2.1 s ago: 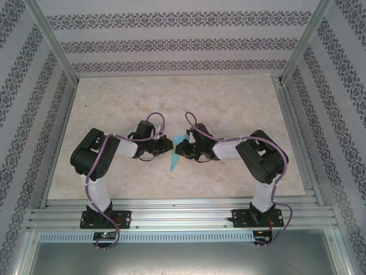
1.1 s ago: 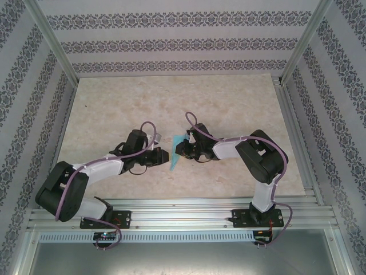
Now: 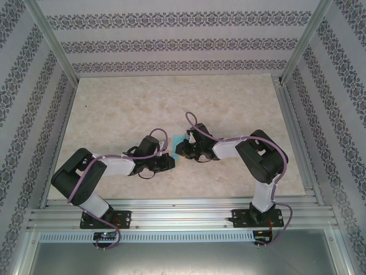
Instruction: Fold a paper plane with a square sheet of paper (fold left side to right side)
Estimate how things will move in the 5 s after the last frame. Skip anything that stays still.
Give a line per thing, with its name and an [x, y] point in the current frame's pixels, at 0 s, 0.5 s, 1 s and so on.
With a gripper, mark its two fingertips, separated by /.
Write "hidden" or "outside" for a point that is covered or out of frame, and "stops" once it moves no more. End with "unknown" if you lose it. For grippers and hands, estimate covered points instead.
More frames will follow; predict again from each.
robot's left gripper: [175, 166]/[176, 166] [175, 168]/[176, 168] [176, 169]/[177, 169] [177, 169]/[178, 169] [177, 169]/[178, 169] [177, 169]/[177, 169] [176, 168]/[177, 168] [176, 168]/[177, 168] [176, 168]/[177, 168] [177, 170]/[177, 170] [177, 173]/[177, 173]
robot's right gripper: [175, 153]/[177, 154] [175, 153]/[177, 154] [179, 147]/[180, 148] [177, 155]/[177, 155] [176, 155]/[176, 155] [178, 147]/[179, 148] [180, 140]/[181, 140] [193, 124]/[194, 124] [175, 142]/[177, 142] [176, 148]/[178, 148] [176, 149]/[177, 150]

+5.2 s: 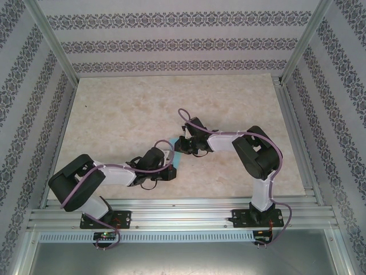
robot's left gripper: [176, 175]/[176, 175] [169, 185]/[169, 185] [163, 164]/[164, 164] [173, 152]/[177, 151] [177, 146]/[180, 145] [175, 147]/[175, 147] stops
robot's right gripper: [176, 150]/[177, 150] [175, 148]/[177, 148] [179, 137]/[182, 138] [190, 151]/[192, 152] [187, 153]/[189, 154] [175, 159]/[176, 160] [173, 163]/[174, 163] [173, 165]/[174, 165] [172, 166]/[173, 166] [170, 169]/[172, 169] [169, 178]/[171, 178]

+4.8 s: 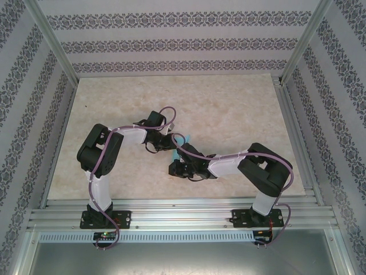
turquoise folded paper: [178, 150] [178, 150] [178, 150] [178, 151] [179, 154] [181, 157] stops
robot's left gripper: [176, 148]/[176, 148] [175, 146]/[178, 145] [150, 125]/[157, 121] [140, 141]/[149, 137] [144, 140]/[153, 135] [159, 149]/[167, 145] [168, 144]/[177, 141] [165, 142]/[174, 139] [156, 144]/[167, 141] [152, 143]/[163, 141] [150, 144]/[162, 142]
robot's right gripper: [169, 173]/[171, 174] [178, 172]/[182, 173] [176, 153]/[186, 152] [180, 154]/[183, 154] [181, 156]/[181, 156] [182, 161]/[185, 161] [187, 156]/[193, 156] [178, 162]/[186, 161] [179, 163]/[189, 161] [178, 163]/[187, 161] [180, 163]/[184, 162]

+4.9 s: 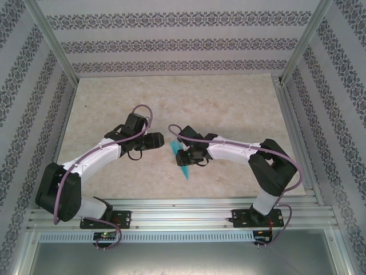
turquoise folded paper: [181, 158] [182, 158] [183, 152] [184, 145] [192, 130] [201, 114] [204, 109] stops
robot's left gripper: [150, 144]/[162, 142] [148, 145]/[161, 143] [144, 147]/[157, 145] [131, 150]/[148, 148] [120, 153]/[140, 150] [117, 155]/[138, 153] [117, 155]/[138, 153] [118, 155]/[138, 153] [116, 155]/[137, 152] [106, 139]/[128, 135] [95, 136]/[117, 132]
robot's right gripper: [179, 163]/[184, 162] [180, 165]/[183, 165] [180, 167]/[183, 166] [185, 155]/[186, 154] [199, 115]/[199, 115] [204, 114]/[204, 114] [204, 116]/[207, 116] [204, 116]/[208, 116] [205, 109]/[212, 108] [225, 124]/[236, 124] [243, 134]/[265, 138]

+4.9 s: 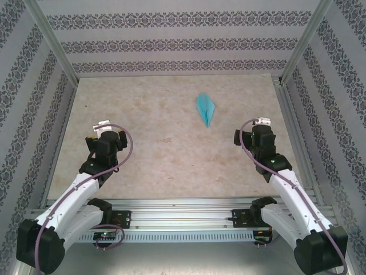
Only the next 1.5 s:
robot's left gripper: [96, 136]/[118, 132] [105, 134]/[126, 133] [110, 129]/[130, 130] [108, 124]/[128, 125]
robot's right gripper: [240, 132]/[262, 135] [252, 139]/[272, 145] [244, 125]/[264, 128] [245, 120]/[265, 123]

